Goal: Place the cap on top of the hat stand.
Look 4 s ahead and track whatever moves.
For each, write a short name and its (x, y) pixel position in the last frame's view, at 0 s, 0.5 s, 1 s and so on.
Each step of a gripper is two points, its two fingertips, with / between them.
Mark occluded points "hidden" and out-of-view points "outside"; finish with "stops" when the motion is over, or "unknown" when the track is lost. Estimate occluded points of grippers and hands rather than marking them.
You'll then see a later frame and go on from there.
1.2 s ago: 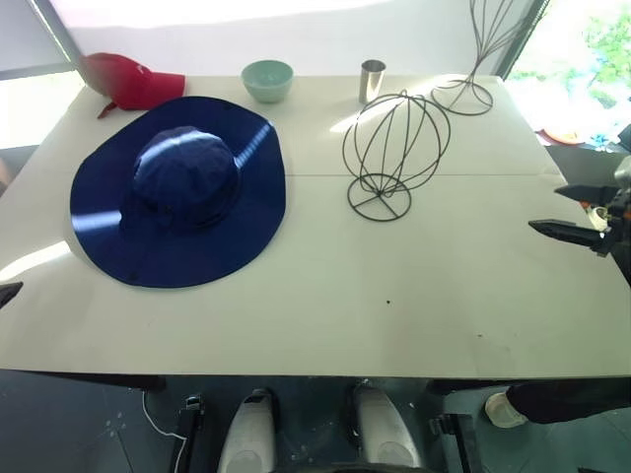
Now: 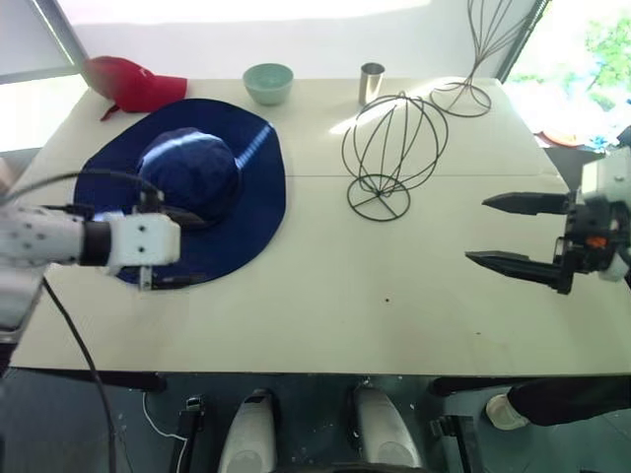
blue wide-brimmed hat: (179, 191) (190, 186) (197, 175) (195, 165) (198, 153) (250, 104) (386, 41) (402, 125) (411, 174)
left gripper: (204, 221)/(206, 278) (216, 240)/(215, 287) (217, 217)/(210, 259) (203, 188)/(199, 226) (199, 180)/(199, 199) (233, 115)/(235, 122) (343, 39)/(345, 45) (353, 135)/(352, 141) (358, 193)/(356, 199)
right gripper: (481, 203)/(464, 254) (475, 213)/(457, 269) (468, 203)/(449, 258) (465, 197)/(447, 250) (481, 186)/(457, 237) (525, 167)/(491, 215) (598, 147)/(552, 191) (619, 164)/(580, 198) (629, 173)/(597, 201)

